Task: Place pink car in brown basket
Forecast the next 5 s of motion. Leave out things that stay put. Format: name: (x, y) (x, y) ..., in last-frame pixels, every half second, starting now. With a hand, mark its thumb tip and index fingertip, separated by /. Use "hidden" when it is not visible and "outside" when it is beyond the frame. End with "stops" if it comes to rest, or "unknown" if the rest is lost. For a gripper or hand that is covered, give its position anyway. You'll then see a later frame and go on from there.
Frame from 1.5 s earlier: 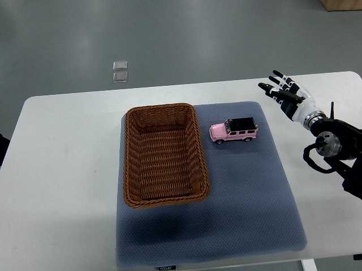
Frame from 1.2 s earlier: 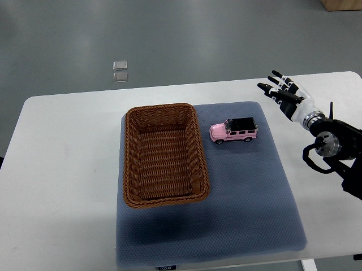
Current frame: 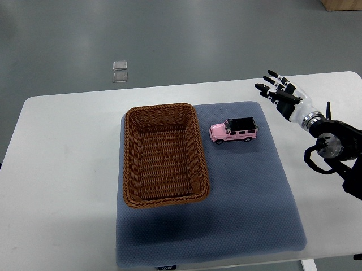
pink toy car: (234, 130) (234, 130) (234, 130) (234, 130) (234, 130) (234, 130) (235, 130) (235, 115) (211, 96) (164, 129) (160, 136)
five-fingered robot hand: (268, 93)/(255, 85) (269, 93)/(255, 85) (266, 96)/(252, 88) (230, 118)/(231, 83) (244, 129)/(230, 98) (241, 140)/(229, 110) (243, 140)/(233, 115) (242, 126)/(235, 103) (220, 107)/(212, 83) (177, 136)/(163, 112) (177, 122)/(167, 90)

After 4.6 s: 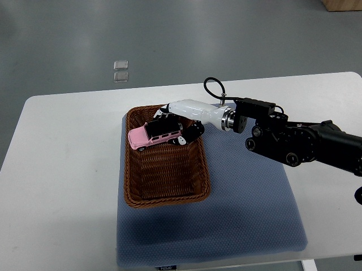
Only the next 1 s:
pink toy car: (156, 135) (161, 137) (166, 138)
five-fingered robot hand: (170, 142)/(154, 117) (178, 118)/(169, 83) (187, 94)/(184, 50)

